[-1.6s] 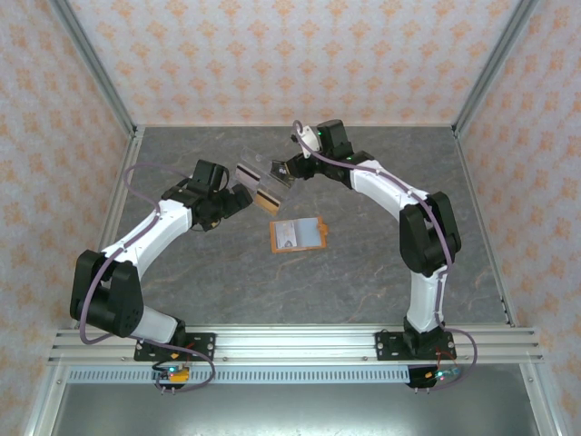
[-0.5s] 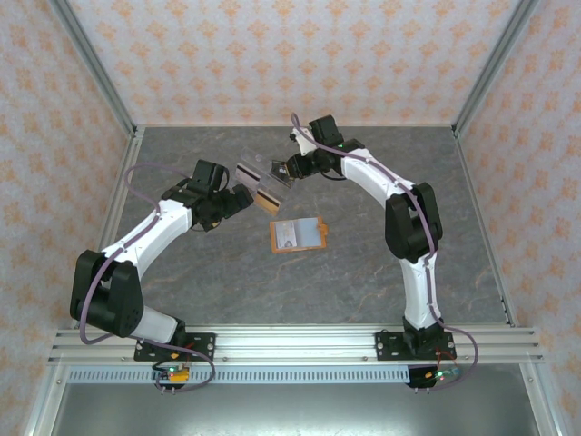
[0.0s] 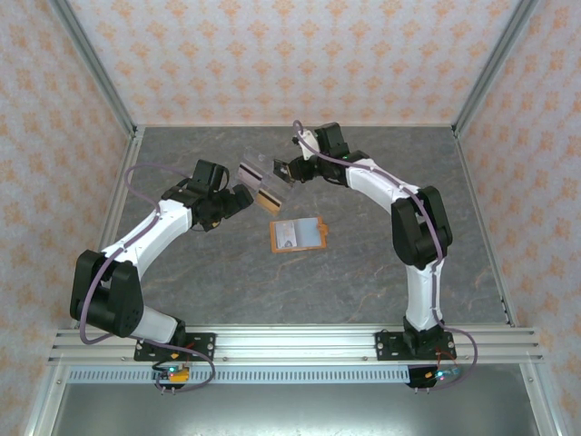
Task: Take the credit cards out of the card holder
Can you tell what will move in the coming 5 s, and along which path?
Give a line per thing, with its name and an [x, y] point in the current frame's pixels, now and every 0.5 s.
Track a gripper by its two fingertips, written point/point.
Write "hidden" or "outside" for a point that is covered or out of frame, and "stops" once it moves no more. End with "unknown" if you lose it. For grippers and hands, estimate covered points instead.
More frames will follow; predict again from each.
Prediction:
robot's left gripper: [219, 218]/[246, 201] [220, 218]/[246, 201] [222, 218]/[249, 202] [241, 228]/[268, 215] [260, 233]/[275, 226] [273, 236]/[281, 232] stops
robot's right gripper: [290, 169]/[293, 167] [288, 165]/[300, 161] [304, 191]/[321, 191] [292, 225]/[301, 227] [293, 232]/[298, 233] [294, 233]/[298, 234] [294, 233]/[298, 234] [295, 233]/[298, 234] [294, 234]/[298, 235] [297, 234]/[297, 234] [300, 232]/[300, 232]

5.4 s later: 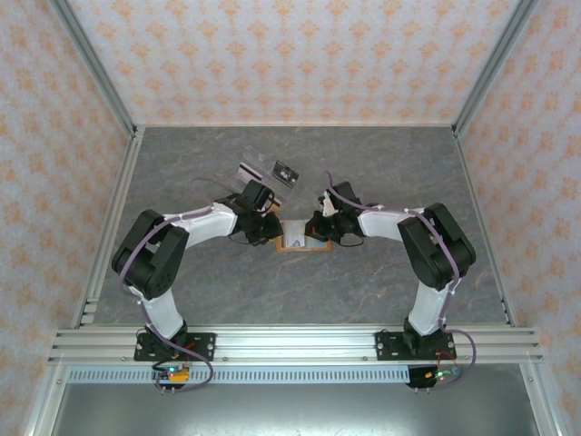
white patterned credit card: [294, 233] [295, 234] [296, 234] [295, 234] [296, 234] [298, 234] [300, 233] [300, 233] [307, 232] [304, 213] [281, 183]
robot's left gripper: [277, 237]/[280, 235] [286, 231]/[288, 230] [285, 235]/[287, 234] [285, 235]/[287, 234] [284, 235]/[286, 234] [282, 236]/[285, 235] [285, 231]/[287, 230] [287, 235]/[288, 235] [286, 235]/[287, 235] [268, 208]/[281, 200] [258, 201]/[273, 187]
robot's right gripper: [305, 234]/[305, 234] [306, 236]/[306, 236] [307, 233]/[307, 233] [303, 233]/[307, 235] [304, 234]/[304, 234] [309, 231]/[309, 231] [309, 232]/[309, 232] [304, 232]/[309, 234] [314, 229]/[314, 229] [309, 211]/[309, 211] [288, 182]/[288, 182]

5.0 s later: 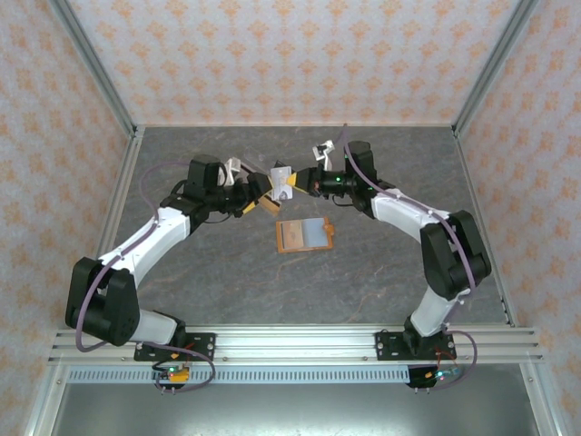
white patterned credit card: [281, 183] [269, 173] [265, 171] [262, 168] [262, 167] [255, 169] [249, 172] [249, 173] [249, 172] [249, 173] [249, 177]
robot's left gripper: [258, 201]/[273, 187] [257, 187]/[265, 177] [263, 167]/[263, 167] [255, 159]/[255, 159] [243, 177]/[249, 162] [201, 207]/[223, 185] [191, 220]/[214, 198] stops
robot's right gripper: [289, 182]/[289, 182] [276, 173]/[276, 173] [273, 175]/[274, 177] [264, 173]/[265, 175] [267, 174]/[267, 174] [263, 174]/[263, 174] [256, 173]/[256, 173] [256, 172]/[256, 172] [255, 171]/[255, 171] [254, 172]/[258, 170] [255, 170]/[260, 167]

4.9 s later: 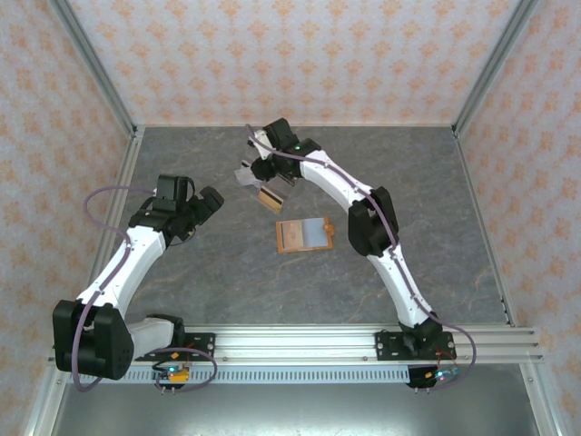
white patterned credit card: [249, 177] [249, 177] [249, 177] [250, 178] [254, 180] [257, 182] [258, 183] [260, 183] [260, 179] [272, 173] hidden
clear acrylic card stand: [268, 179] [268, 179] [268, 179] [268, 179] [272, 181] [276, 182] [279, 182] [281, 181] [282, 180] [285, 184] [285, 184]
gold card with black stripe: [271, 199] [271, 199] [271, 199] [271, 199] [275, 201] [280, 202] [284, 202] stops
black credit card: [286, 173] [286, 173] [286, 173] [286, 173] [290, 174] [293, 174] [295, 173] [296, 171] hidden [307, 178] [307, 178]
robot's left gripper: [193, 223]/[216, 201] [205, 217]/[226, 197] [223, 176]/[231, 171] [227, 171]/[230, 169] [234, 175]/[237, 174] [238, 180]/[240, 179] [238, 181]/[240, 179] stops
robot's right gripper: [255, 172]/[260, 168] [253, 171]/[262, 168] [263, 175]/[276, 174] [264, 175]/[277, 173] [263, 174]/[276, 172] [259, 173]/[270, 170] [259, 171]/[266, 168] [261, 172]/[267, 169] [264, 171]/[265, 170] [267, 171]/[268, 170] [270, 171]/[270, 171]

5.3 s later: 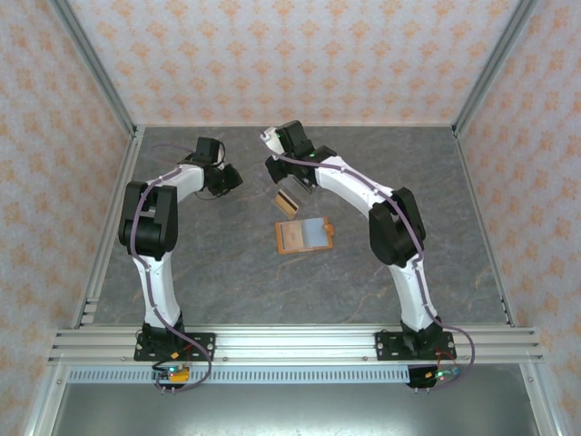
robot's left gripper: [236, 185]/[239, 183] [234, 188]/[238, 186] [233, 195]/[236, 193] [231, 196]/[236, 192] [222, 204]/[235, 193] [218, 205]/[234, 192] [217, 207]/[234, 193] [215, 209]/[235, 194] [223, 217]/[249, 202] [227, 224]/[253, 209] [240, 240]/[266, 227]
robot's right gripper: [271, 164]/[271, 164] [274, 158]/[274, 158] [275, 165]/[275, 165] [275, 165]/[275, 165] [274, 165]/[274, 165] [273, 165]/[275, 163] [272, 168]/[278, 165] [276, 161]/[292, 157] [304, 217]/[320, 218] [304, 229]/[317, 230] [305, 244]/[318, 246]

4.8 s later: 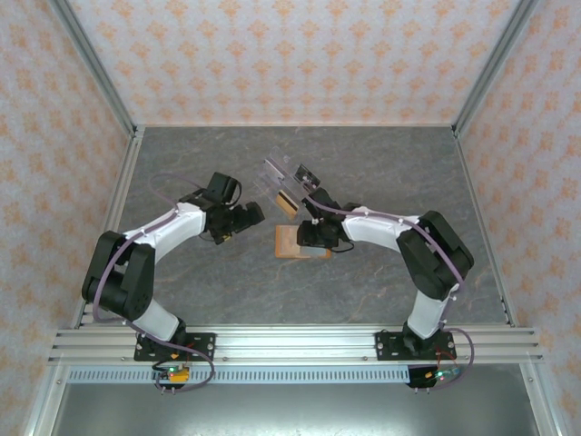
robot's left gripper: [232, 234]/[258, 220] [253, 240]/[273, 230] [272, 241]/[280, 237] [278, 248]/[284, 245] [280, 249]/[284, 246] [282, 247]/[286, 245] [281, 247]/[286, 245] [281, 248]/[287, 245] [284, 248]/[288, 246] stops

